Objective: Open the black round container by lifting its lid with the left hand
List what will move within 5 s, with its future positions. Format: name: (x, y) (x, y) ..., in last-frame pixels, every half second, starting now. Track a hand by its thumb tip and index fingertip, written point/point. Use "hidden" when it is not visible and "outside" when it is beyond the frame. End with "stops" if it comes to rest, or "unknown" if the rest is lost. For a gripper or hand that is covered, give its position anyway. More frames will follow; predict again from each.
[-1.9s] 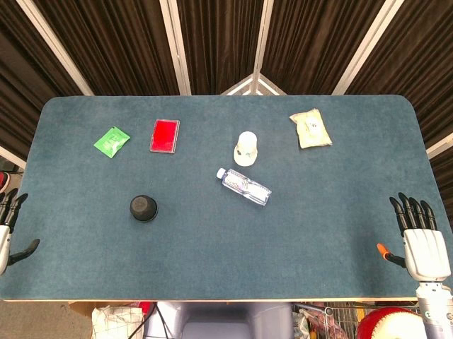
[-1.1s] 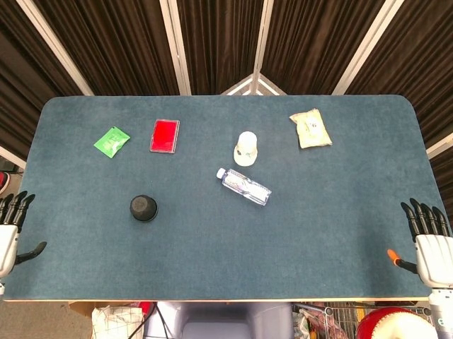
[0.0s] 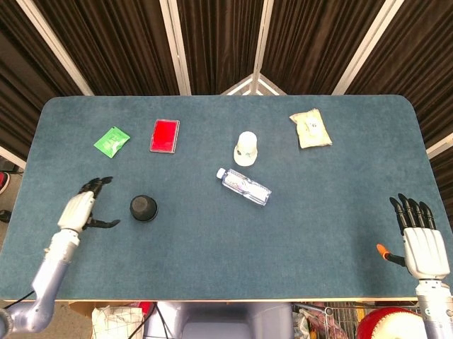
black round container lid: (143, 208) (143, 208) (143, 208) (142, 208) (142, 208) (142, 208) (142, 208) (139, 203) (153, 189) (159, 193) (171, 203)
black round container base with dice: (144, 209) (144, 209) (144, 209) (144, 209) (144, 209) (143, 210) (144, 209) (142, 205) (155, 189) (160, 194) (177, 207)
left robot hand: (120, 221)/(112, 178) (138, 223)/(133, 181) (146, 223)/(143, 181) (149, 224)/(147, 181) (149, 225)/(147, 182) (147, 225)/(143, 182) (148, 223)/(147, 194) (145, 220)/(144, 191) (154, 208)/(156, 173) (159, 211)/(162, 177) (178, 224)/(181, 191)

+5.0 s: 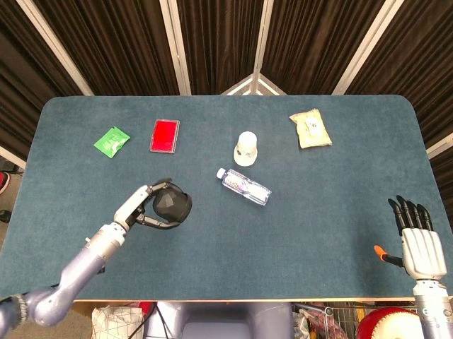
black round container lid: (171, 203) (167, 208) (129, 173) (149, 195) (147, 198) (147, 201) (171, 208) (178, 209) stops
black round container base with dice: (177, 207) (173, 210) (130, 173) (154, 196) (150, 199) (149, 202) (173, 210) (179, 211) stops
left robot hand: (178, 224)/(181, 191) (174, 227)/(178, 196) (127, 193)/(134, 158) (156, 214)/(155, 179) (153, 215)/(154, 183) (151, 217)/(154, 186) (173, 225)/(177, 194) (179, 226)/(183, 195) (177, 227)/(184, 193) stops

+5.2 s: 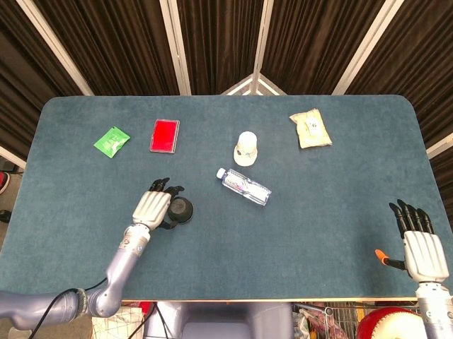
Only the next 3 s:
black round container lid: (180, 210) (183, 210) (196, 207) (219, 210) stops
left robot hand: (176, 223)/(184, 189) (180, 225)/(188, 196) (194, 223)/(201, 193) (216, 226)/(225, 196) (213, 227)/(222, 195) (201, 223)/(210, 179) (72, 237)/(57, 196)

